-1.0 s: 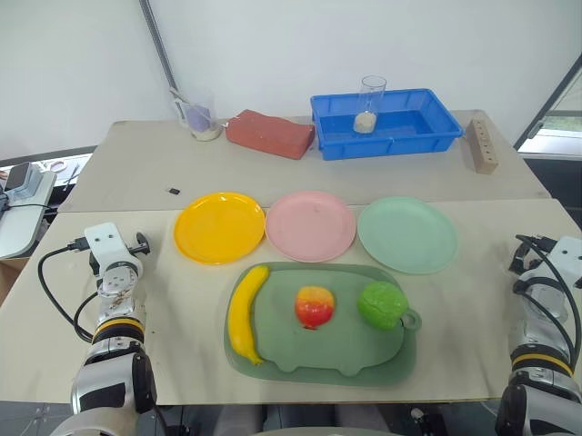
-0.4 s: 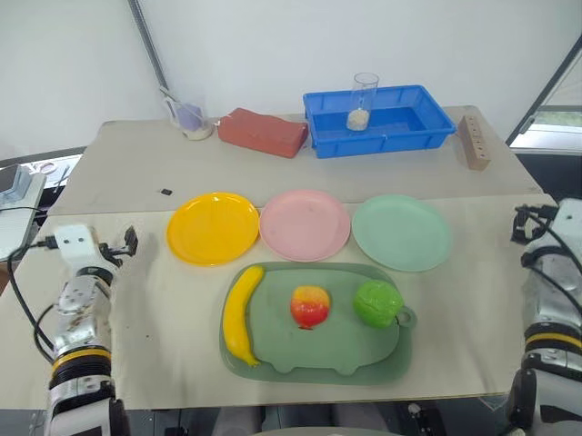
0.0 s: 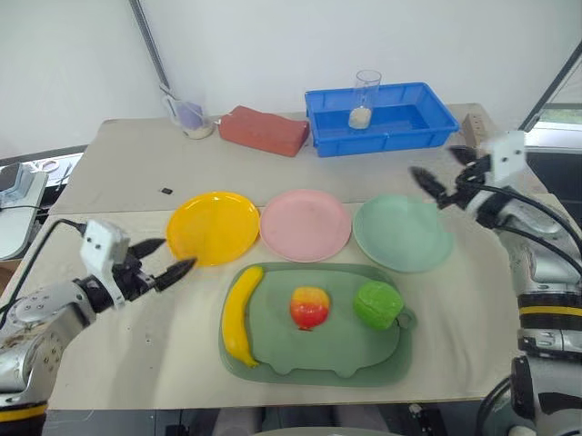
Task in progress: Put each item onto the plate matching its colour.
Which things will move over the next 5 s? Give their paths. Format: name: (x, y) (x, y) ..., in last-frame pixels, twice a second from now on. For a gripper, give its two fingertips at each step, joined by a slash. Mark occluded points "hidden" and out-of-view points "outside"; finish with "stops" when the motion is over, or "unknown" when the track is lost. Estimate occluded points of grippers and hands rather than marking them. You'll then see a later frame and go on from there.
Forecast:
yellow banana: (242, 313) (242, 313) (242, 313) (210, 301) (213, 215) (220, 205) (225, 208) stops
red and yellow pomegranate: (314, 307) (314, 307) (314, 307) (314, 307) (314, 307) (314, 307) (314, 307) (314, 306) (316, 302) (305, 239) (307, 224)
left gripper: (166, 240)/(196, 260) (227, 282)/(256, 302) (247, 285)/(265, 299) (216, 272)/(232, 282) (216, 193)/(231, 205) (221, 188)/(242, 207) (256, 183)/(266, 223) (300, 267)/(296, 313) (319, 282)/(315, 322) (305, 221)/(307, 257) (305, 204)/(316, 240)
right gripper: (448, 148)/(410, 169) (333, 204)/(326, 254) (329, 229)/(325, 282) (330, 223)/(324, 276) (298, 183)/(279, 228) (308, 184)/(288, 228) (357, 218)/(340, 262) (380, 263)/(371, 316) (381, 280)/(370, 335) (386, 241)/(366, 291) (373, 218)/(346, 258)

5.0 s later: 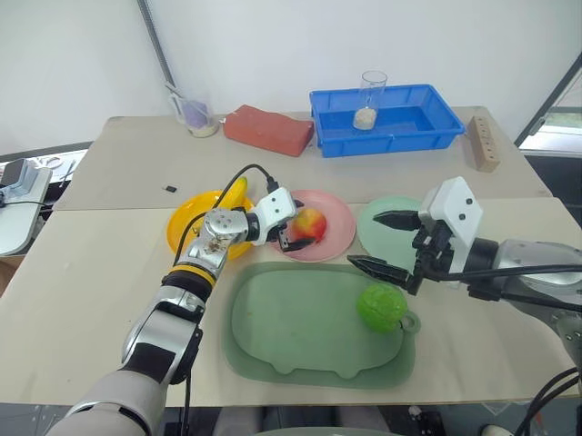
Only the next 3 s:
green cabbage: (382, 305) (382, 305) (382, 300) (382, 276) (383, 253) (408, 238) (417, 234)
left gripper: (305, 204)/(316, 240) (311, 227)/(309, 273) (316, 249)/(305, 302) (317, 244)/(308, 297) (318, 239)/(310, 292) (314, 214)/(317, 265) (302, 195)/(312, 243)
right gripper: (373, 218)/(346, 258) (383, 255)/(363, 297) (391, 273)/(372, 310) (391, 255)/(374, 286) (391, 237)/(376, 262) (414, 222)/(392, 237) (431, 217)/(400, 231)

